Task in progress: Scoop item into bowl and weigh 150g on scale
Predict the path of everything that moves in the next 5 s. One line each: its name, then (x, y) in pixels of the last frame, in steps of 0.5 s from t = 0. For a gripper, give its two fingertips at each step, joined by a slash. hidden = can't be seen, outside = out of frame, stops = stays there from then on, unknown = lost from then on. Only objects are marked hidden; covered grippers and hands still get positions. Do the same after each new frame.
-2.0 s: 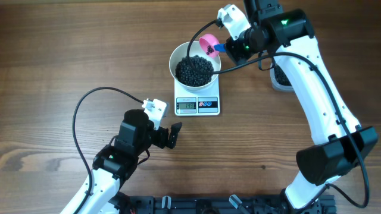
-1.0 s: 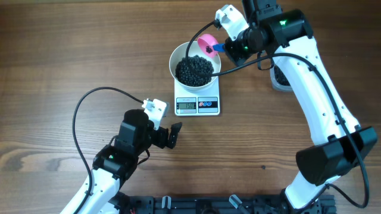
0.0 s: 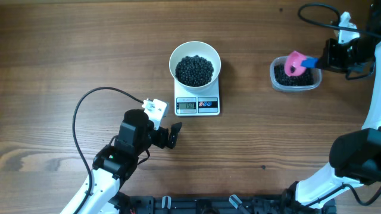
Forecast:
pink scoop with blue handle: (299, 64) (311, 71) (291, 76) (296, 77) stops
robot's left gripper: (155, 112)/(181, 124) (155, 112)/(181, 124) (155, 112)/(181, 124) (155, 112)/(181, 124) (155, 112)/(181, 124) (155, 112)/(181, 124) (155, 112)/(181, 124) (155, 112)/(181, 124) (155, 115)/(180, 127) (124, 108)/(154, 116) (91, 115)/(124, 112)
robot's right gripper: (317, 65)/(318, 65) (314, 65)/(315, 65) (294, 72)/(304, 76) (300, 74)/(329, 90) (319, 77)/(355, 94) (315, 91)/(353, 99) (285, 104)/(316, 108) stops

